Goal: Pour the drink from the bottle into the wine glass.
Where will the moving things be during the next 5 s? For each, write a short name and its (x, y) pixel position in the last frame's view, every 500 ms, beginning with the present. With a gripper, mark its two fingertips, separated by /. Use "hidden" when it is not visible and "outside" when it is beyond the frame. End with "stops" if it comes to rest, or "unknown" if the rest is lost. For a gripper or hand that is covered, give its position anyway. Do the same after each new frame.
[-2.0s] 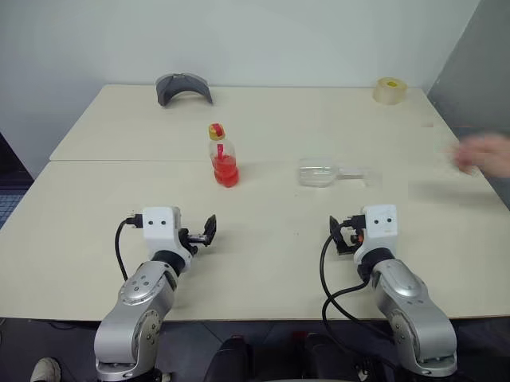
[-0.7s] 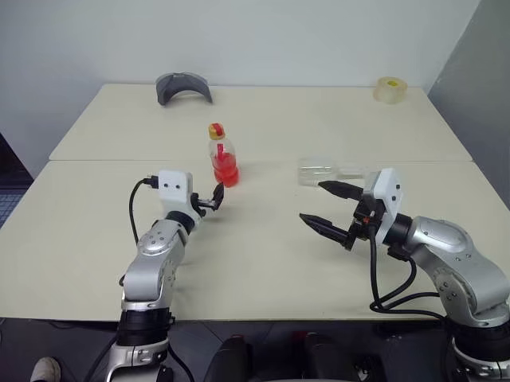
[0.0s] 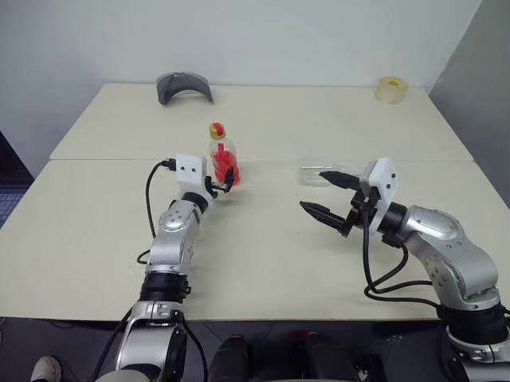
plastic bottle with red drink: (223, 159) (225, 156) (231, 156) (233, 158) (249, 160) (259, 159) (270, 158) (269, 158) (254, 169) (257, 174) (248, 166)
yellow and red bottle cap: (216, 131) (218, 127) (228, 127) (232, 129) (248, 128) (260, 125) (271, 122) (272, 121) (242, 127) (245, 134) (239, 133)
left gripper: (201, 168)/(232, 166) (211, 155)/(239, 154) (219, 153)/(244, 155) (224, 153)/(248, 160) (242, 153)/(264, 165) (254, 152)/(275, 165) (267, 151)/(286, 165) (266, 152)/(285, 167) (260, 162)/(278, 182) (260, 166)/(278, 184) (243, 162)/(265, 172)
right gripper: (300, 202)/(319, 174) (300, 198)/(320, 171) (298, 191)/(318, 164) (289, 175)/(312, 149) (276, 149)/(298, 126) (267, 136)/(285, 120) (259, 124)/(271, 113) (257, 121)/(267, 111) (226, 135)/(226, 115) (224, 173)/(230, 125) (241, 128)/(267, 99)

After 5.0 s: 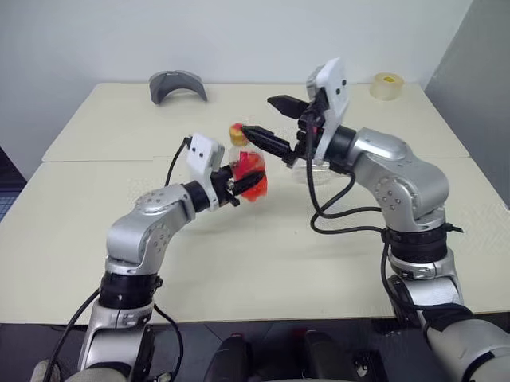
plastic bottle with red drink: (248, 166) (253, 164) (253, 164) (253, 175) (236, 198) (216, 200) (234, 182) (249, 169) (255, 166) (253, 166) (241, 169)
yellow and red bottle cap: (239, 133) (246, 131) (246, 131) (248, 142) (230, 160) (207, 165) (227, 148) (244, 137) (250, 134) (249, 134) (241, 135)
left gripper: (243, 162)/(265, 172) (247, 158)/(269, 170) (247, 158)/(270, 169) (249, 169)/(271, 182) (237, 189)/(256, 206) (215, 193)/(237, 205) (229, 176)/(252, 187) (243, 165)/(265, 176) (248, 161)/(270, 173) (247, 162)/(269, 173) (234, 165)/(256, 176)
right gripper: (241, 128)/(267, 99) (229, 130)/(257, 103) (234, 129)/(245, 117) (237, 142)/(242, 129) (223, 163)/(219, 147) (274, 169)/(283, 142) (249, 156)/(266, 128) (229, 145)/(253, 118) (231, 141)/(256, 117) (244, 137)/(269, 114) (283, 139)/(307, 118)

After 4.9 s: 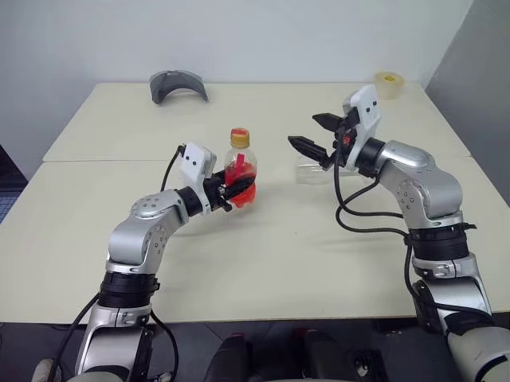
plastic bottle with red drink: (240, 171) (247, 162) (255, 156) (259, 154) stops
yellow and red bottle cap: (240, 137) (246, 126) (253, 118) (256, 116) (257, 114) stops
left gripper: (233, 167)/(255, 178) (241, 158)/(262, 169) (250, 152)/(271, 164) (254, 151)/(276, 162) stops
right gripper: (288, 138)/(312, 117) (265, 144)/(287, 123) (241, 121)/(266, 100) (239, 117)/(264, 96) (242, 119)/(267, 98) (254, 124)/(278, 101) (265, 128)/(288, 105) (250, 116)/(275, 92) (267, 116)/(293, 91) (263, 115)/(284, 94) (252, 111)/(267, 98)

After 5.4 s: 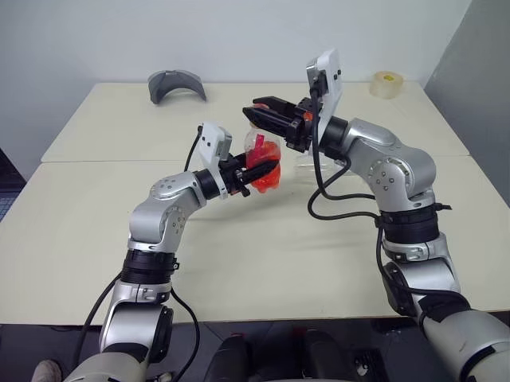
plastic bottle with red drink: (263, 153) (253, 176) (258, 208) (266, 201) (274, 195) (243, 181) (158, 138) (159, 149) (161, 159) (162, 163) (163, 164)
yellow and red bottle cap: (261, 114) (250, 136) (259, 126) (318, 195) (334, 213) (333, 212) hidden hidden hidden hidden hidden
left gripper: (258, 150)/(280, 161) (250, 170)/(269, 185) (257, 200)/(275, 218) (262, 195)/(282, 210) (269, 189)/(290, 204) (236, 177)/(258, 188) (143, 140)/(171, 140) (145, 151)/(176, 150) (147, 161)/(180, 161) (162, 173)/(197, 177) (207, 183)/(234, 199)
right gripper: (242, 109)/(253, 100) (233, 138)/(237, 124) (243, 132)/(244, 115) (305, 196)/(313, 187) (324, 208)/(336, 205) (312, 217)/(335, 194) (229, 185)/(253, 154) (229, 181)/(253, 151) (229, 178)/(253, 149) (250, 178)/(272, 150) (299, 183)/(314, 155)

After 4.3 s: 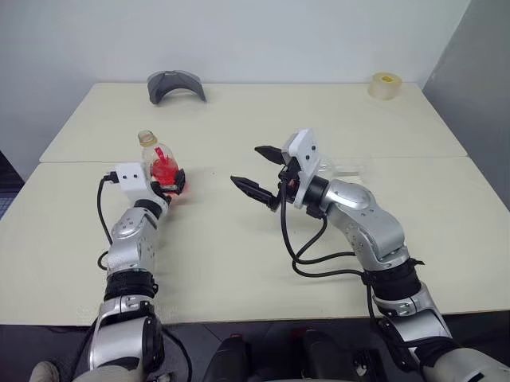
clear wine glass: (328, 170) (328, 170) (328, 170) (328, 170) (328, 170) (328, 170) (275, 156) (242, 150) (249, 156) (259, 160) (255, 154)
left gripper: (144, 169)/(182, 169) (189, 179)/(219, 191) (235, 189)/(257, 212) (254, 192)/(274, 219) (254, 188)/(274, 214) (254, 186)/(276, 210) (211, 220)/(239, 235) (180, 247)/(214, 252) (174, 253)/(210, 256) (170, 251)/(206, 254) (165, 232)/(201, 236)
right gripper: (230, 177)/(255, 148) (279, 181)/(297, 153) (328, 185)/(339, 157) (347, 183)/(354, 155) (344, 176)/(351, 147) (345, 170)/(347, 162) (286, 169)/(291, 163) (248, 171)/(255, 167) (251, 175)/(259, 172) (257, 178)/(265, 175) (252, 174)/(260, 170)

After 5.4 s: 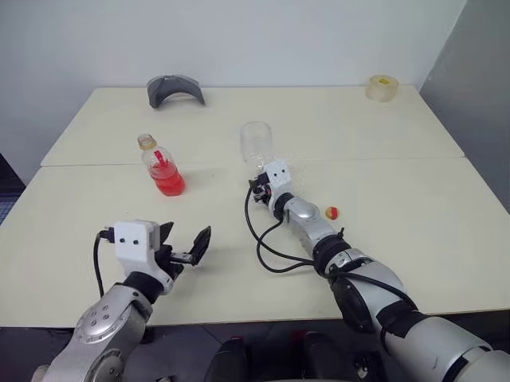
clear wine glass: (259, 158) (253, 169) (275, 179) (273, 183) (264, 179) (255, 174) (252, 167) (259, 157) (262, 159) stops
left gripper: (174, 222)/(210, 226) (178, 217)/(214, 221) (174, 208)/(208, 209) (171, 209)/(205, 212) (169, 211)/(204, 213) (167, 212)/(202, 214) (167, 213)/(202, 215) (167, 214)/(202, 216) (168, 213)/(203, 215) stops
right gripper: (255, 177)/(264, 174) (232, 185)/(260, 166) (264, 197)/(292, 177) (259, 190)/(282, 175) (246, 174)/(270, 159) (233, 158)/(258, 143) (225, 145)/(249, 129) (228, 141)/(249, 120) (234, 147)/(254, 125) (237, 152)/(259, 129) (241, 155)/(262, 132)

